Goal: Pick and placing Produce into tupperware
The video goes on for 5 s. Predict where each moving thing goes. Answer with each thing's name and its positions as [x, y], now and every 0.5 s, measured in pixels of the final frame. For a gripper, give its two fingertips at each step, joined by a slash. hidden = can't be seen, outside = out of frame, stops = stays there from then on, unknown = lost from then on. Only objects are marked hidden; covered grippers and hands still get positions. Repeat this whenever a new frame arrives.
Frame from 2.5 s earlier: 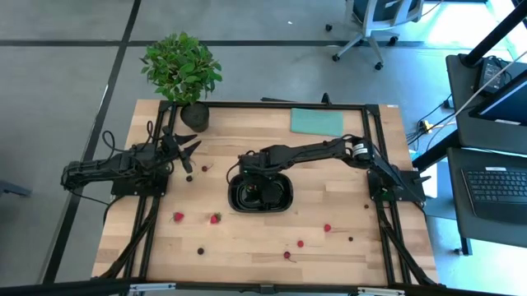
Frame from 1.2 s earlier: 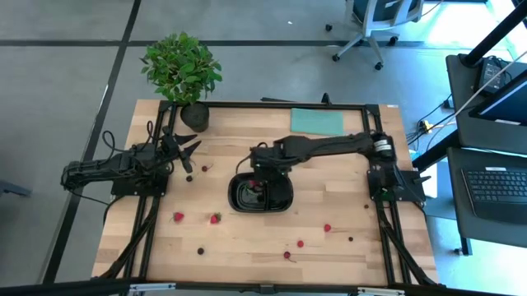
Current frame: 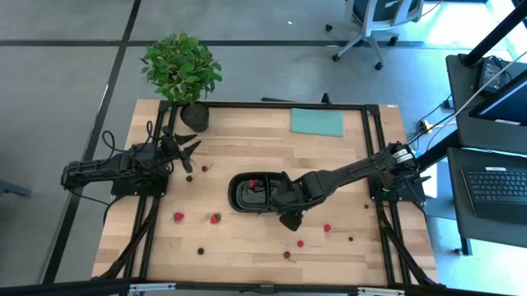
robot's right gripper: [294, 213]/[302, 199] [296, 214]/[308, 200] [305, 213]/[314, 198] [300, 218]/[311, 206] [293, 225]/[303, 211] [299, 225]/[306, 209] [295, 226]/[302, 210] [291, 232]/[298, 216] [298, 244]/[306, 228] [296, 249]/[304, 234] [298, 251]/[306, 235]

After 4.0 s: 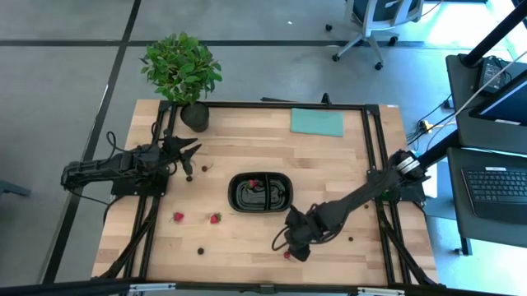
robot's right gripper: [298, 244]/[306, 228] [296, 249]/[304, 234] [298, 251]/[306, 235] [297, 250]/[306, 235] [297, 250]/[306, 235] [300, 247]/[306, 236] [301, 243]/[304, 237] [299, 241]/[302, 236] [256, 222]/[258, 217] [250, 200]/[251, 196] [253, 200]/[255, 194]

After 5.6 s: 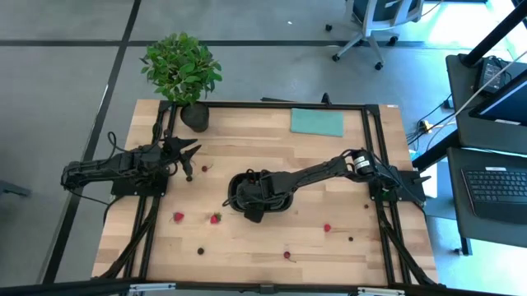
robot's right gripper: [252, 200]/[255, 194] [248, 202]/[251, 196] [249, 204]/[251, 197] [280, 237]/[281, 229] [296, 239]/[300, 232] [293, 235]/[297, 227] [289, 231]/[293, 224] stops

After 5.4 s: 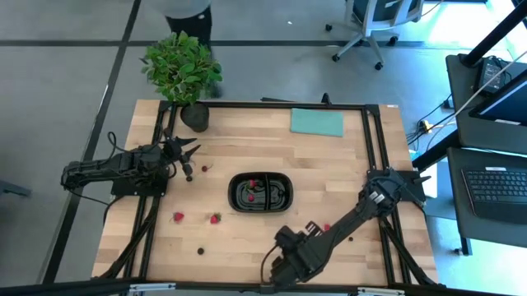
robot's right gripper: [291, 248]/[297, 242] [288, 255]/[293, 249] [283, 259]/[288, 253] [282, 261]/[288, 252] [283, 262]/[291, 251] [285, 259]/[290, 252] [292, 254]/[294, 251] [287, 219]/[289, 216] [273, 193]/[274, 189] [275, 190]/[276, 186] [281, 194]/[282, 191]

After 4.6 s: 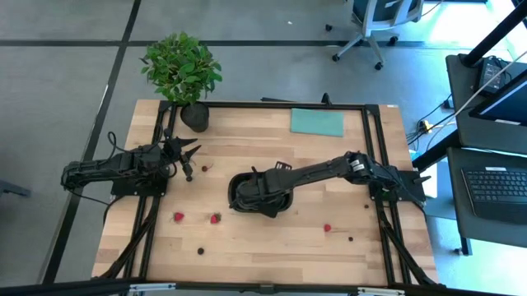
robot's right gripper: [276, 190]/[278, 187] [281, 194]/[282, 191] [281, 196]/[284, 188] [280, 192]/[284, 181] [299, 219]/[307, 208] [327, 224]/[338, 217] [324, 228]/[335, 223] [321, 230]/[331, 225] [323, 230]/[329, 227] [323, 232]/[328, 229] [296, 222]/[300, 219]

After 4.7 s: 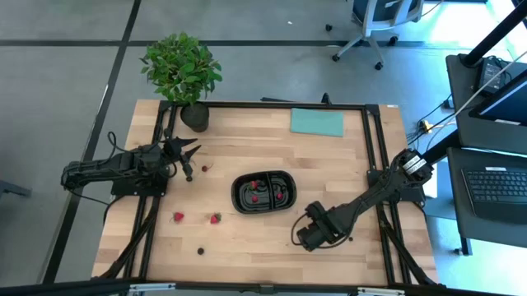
robot's right gripper: [316, 231]/[321, 228] [276, 212]/[280, 208] [254, 193]/[257, 189] [254, 196]/[257, 192] [253, 197]/[258, 191] [264, 206]/[269, 200] [315, 223]/[322, 220] [335, 241]/[343, 239] [343, 242]/[351, 241] stops

